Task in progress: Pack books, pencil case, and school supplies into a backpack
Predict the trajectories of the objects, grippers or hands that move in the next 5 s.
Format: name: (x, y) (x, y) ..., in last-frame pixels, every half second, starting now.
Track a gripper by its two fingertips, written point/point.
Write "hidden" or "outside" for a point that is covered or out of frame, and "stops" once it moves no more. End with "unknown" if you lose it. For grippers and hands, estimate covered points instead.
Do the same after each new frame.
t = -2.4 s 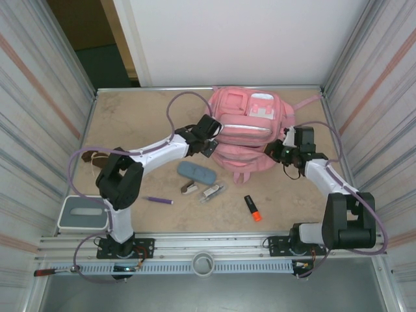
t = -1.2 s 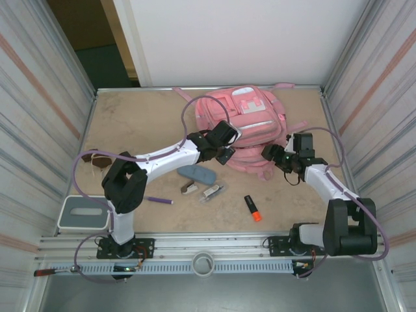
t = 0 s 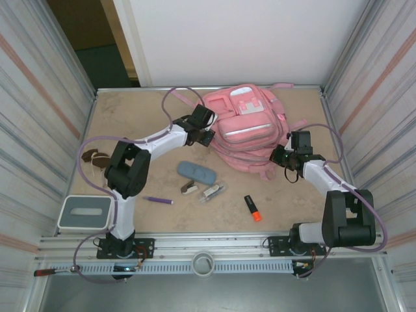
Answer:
blue-grey pencil case: (196, 173) (196, 173) (196, 173) (196, 173) (196, 173) (197, 173) (199, 172) (206, 171) (210, 170) (206, 166) (193, 157)
robot's left gripper: (205, 134)/(205, 135) (188, 128)/(197, 131) (213, 129)/(227, 141) (196, 134)/(212, 143) (179, 147)/(196, 151) (171, 157)/(191, 159) (177, 175)/(198, 178) (196, 163)/(216, 167) (199, 164)/(220, 171) (200, 165)/(221, 172) (181, 157)/(203, 162)
robot's right gripper: (274, 153)/(274, 153) (269, 152)/(269, 152) (251, 153)/(258, 154) (238, 145)/(257, 138) (231, 142)/(243, 132) (231, 126)/(231, 126) (232, 126)/(232, 126) (233, 125)/(233, 125) (235, 128)/(235, 128) stops

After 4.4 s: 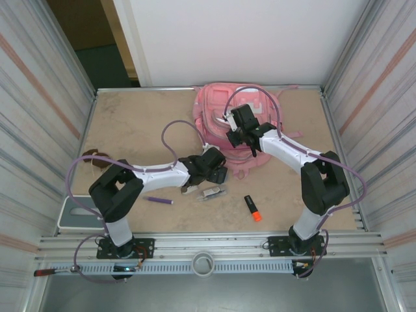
blue-grey pencil case: (209, 168) (195, 158) (186, 155) (186, 155) (187, 154) (198, 137) (222, 131) (230, 123) stops
robot's left gripper: (200, 166)/(221, 172) (187, 159)/(208, 164) (175, 159)/(197, 162) (177, 158)/(198, 161) (184, 155)/(198, 158) (192, 141)/(204, 142) (219, 134)/(229, 132) (223, 125)/(235, 119) (215, 138)/(230, 138) (219, 177)/(227, 196) (214, 186)/(219, 199)
robot's right gripper: (235, 129)/(235, 129) (236, 129)/(236, 129) (236, 129)/(236, 129) (236, 129)/(236, 129) (236, 129)/(236, 129) (238, 110)/(238, 110) (236, 102)/(236, 102) (236, 98)/(236, 98) (238, 100)/(238, 100) stops

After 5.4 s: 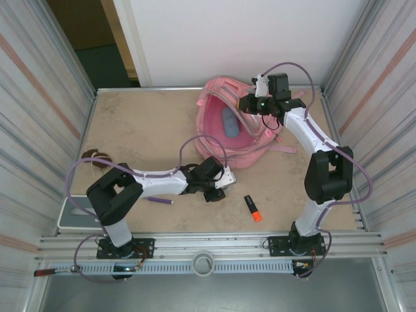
pink backpack: (239, 122) (239, 122) (239, 122) (239, 122) (239, 122) (240, 122) (242, 123) (241, 127) (238, 131) (237, 133) (233, 132)
blue-grey pencil case: (231, 122) (231, 122) (230, 122) (230, 122) (231, 122) (234, 121) (238, 122) (240, 123) hidden hidden hidden
clear plastic stationery case: (219, 189) (218, 168) (218, 146) (217, 129) (218, 128) (221, 127) (229, 126) (231, 127) hidden hidden hidden
robot's left gripper: (219, 186)/(223, 194) (207, 134)/(215, 136) (211, 121)/(220, 117) (202, 127)/(215, 123) (196, 149)/(208, 146) (212, 145)/(212, 145) (220, 135)/(220, 135) (224, 153)/(225, 153) (217, 160)/(224, 161) (189, 139)/(202, 138) (207, 140)/(216, 139)
robot's right gripper: (239, 101)/(239, 101) (239, 101)/(239, 101) (238, 103)/(238, 103) (238, 106)/(238, 106) (239, 107)/(239, 107) (241, 106)/(241, 106) (247, 96)/(247, 96) (235, 103)/(235, 103) (234, 129)/(239, 129) (268, 133)/(279, 138) (261, 124)/(269, 130)

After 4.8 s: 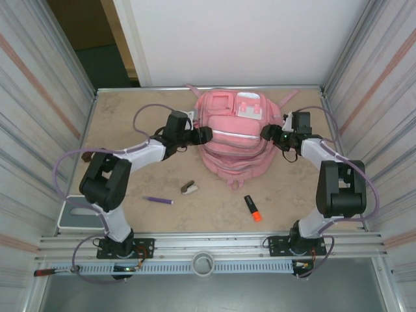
pink backpack: (238, 133) (227, 130) (226, 130) (225, 129) (224, 128) (223, 124) stops
robot's left gripper: (202, 135)/(213, 134) (223, 154)/(233, 154) (218, 139)/(230, 150) (193, 138)/(197, 154) (197, 139)/(198, 152) (195, 138)/(196, 149) (197, 142)/(197, 144) stops
robot's right gripper: (262, 131)/(272, 137) (252, 107)/(260, 111) (249, 100)/(259, 105) (249, 148)/(259, 151) (257, 146)/(265, 149) (262, 132)/(266, 135) (262, 125)/(272, 129) (232, 149)/(245, 146) (216, 151)/(228, 144) (215, 144)/(222, 138) (220, 141)/(221, 140)

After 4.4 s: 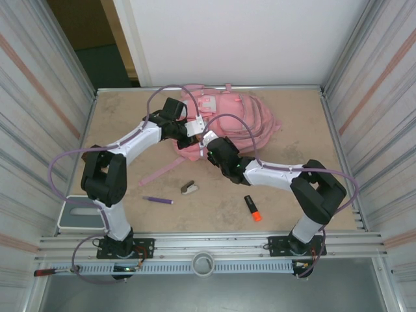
pink backpack: (224, 123) (224, 123) (224, 123) (224, 123) (224, 123) (224, 123) (222, 121) (220, 121) (217, 121) (215, 122) (214, 123)
robot's left gripper: (199, 139)/(199, 141) (198, 140)/(198, 141) (198, 139)/(199, 141) (198, 140)/(198, 141) (198, 141)/(198, 142) (198, 141)/(198, 142) (195, 137)/(195, 138) (201, 128)/(204, 142) (220, 137)/(221, 151) (219, 140)/(219, 141) (212, 140)/(212, 141)
robot's right gripper: (214, 145)/(223, 138) (219, 141)/(221, 140) (225, 139)/(226, 139) (237, 141)/(237, 141) (248, 144)/(248, 144) (245, 146)/(245, 146) (252, 143)/(252, 143) (239, 143)/(239, 143) (237, 143)/(237, 143) (243, 143)/(243, 143) (249, 143)/(249, 143)

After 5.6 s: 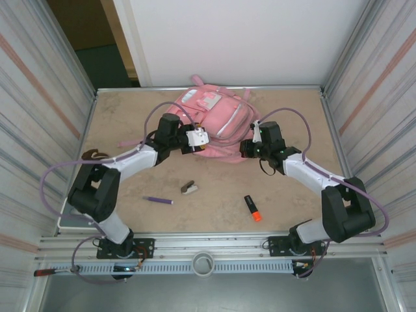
robot's left gripper: (203, 130)/(206, 143) (225, 139)/(226, 150) (227, 144)/(227, 146) (224, 145)/(224, 145) (198, 138)/(200, 142) (205, 136)/(207, 147) (203, 135)/(206, 145) (202, 135)/(205, 145) (201, 136)/(205, 146) (212, 138)/(214, 151) (214, 142)/(214, 149)
robot's right gripper: (241, 143)/(241, 143) (238, 143)/(238, 143) (239, 144)/(239, 144) (244, 143)/(244, 143) (243, 139)/(243, 139) (231, 144)/(237, 144) (221, 143)/(227, 141) (219, 147)/(225, 145) (221, 147)/(222, 147) stops

